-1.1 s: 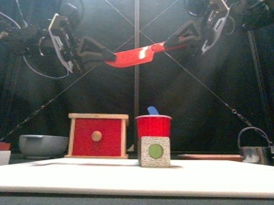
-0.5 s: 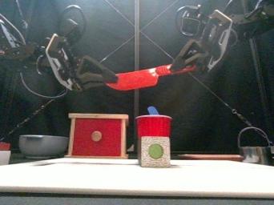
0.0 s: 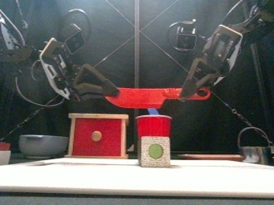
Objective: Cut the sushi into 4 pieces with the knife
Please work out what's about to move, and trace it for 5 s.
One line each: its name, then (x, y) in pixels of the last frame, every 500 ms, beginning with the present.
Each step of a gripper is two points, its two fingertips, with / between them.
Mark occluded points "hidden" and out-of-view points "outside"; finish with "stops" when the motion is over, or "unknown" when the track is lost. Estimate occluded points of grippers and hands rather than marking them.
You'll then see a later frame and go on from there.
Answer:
red plastic knife: (151, 97) (153, 107) (154, 117) (156, 127) (157, 126) (158, 125) (158, 131) (159, 149) (159, 149) (158, 136) (158, 125)
left gripper: (119, 92)/(117, 93) (120, 102)/(119, 103) (121, 113)/(119, 114) (122, 124)/(120, 124) (122, 123)/(120, 123) (122, 122)/(120, 123) (121, 128)/(120, 128) (121, 147)/(120, 146) (124, 148)/(122, 146) (124, 136)/(122, 135) (122, 125)/(120, 124)
right gripper: (181, 96)/(182, 101) (183, 108)/(184, 111) (186, 118)/(187, 122) (188, 129)/(189, 132) (190, 129)/(191, 131) (192, 129)/(192, 131) (194, 135)/(193, 137) (196, 153)/(194, 154) (194, 153)/(192, 154) (191, 138)/(190, 140) (194, 125)/(193, 128)

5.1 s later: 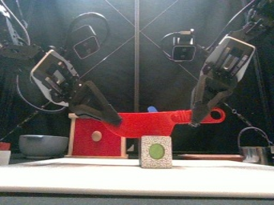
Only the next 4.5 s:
red plastic knife: (158, 122) (161, 128) (164, 150) (161, 149) (159, 147) (157, 122) (159, 118) (164, 127) (168, 139) (172, 151)
left gripper: (121, 122)/(120, 122) (121, 126)/(120, 126) (124, 149)/(122, 147) (123, 149)/(121, 148) (121, 150)/(120, 148) (118, 127)/(117, 126) (118, 120)/(117, 120) (121, 126)/(119, 125) (124, 138)/(122, 137) (127, 151)/(125, 149)
right gripper: (195, 123)/(194, 126) (200, 130)/(198, 133) (205, 155)/(202, 156) (199, 152)/(196, 154) (192, 150)/(191, 151) (192, 119)/(191, 122) (198, 118)/(197, 122) (205, 131)/(202, 134) (212, 145)/(208, 147) (218, 159)/(214, 159)

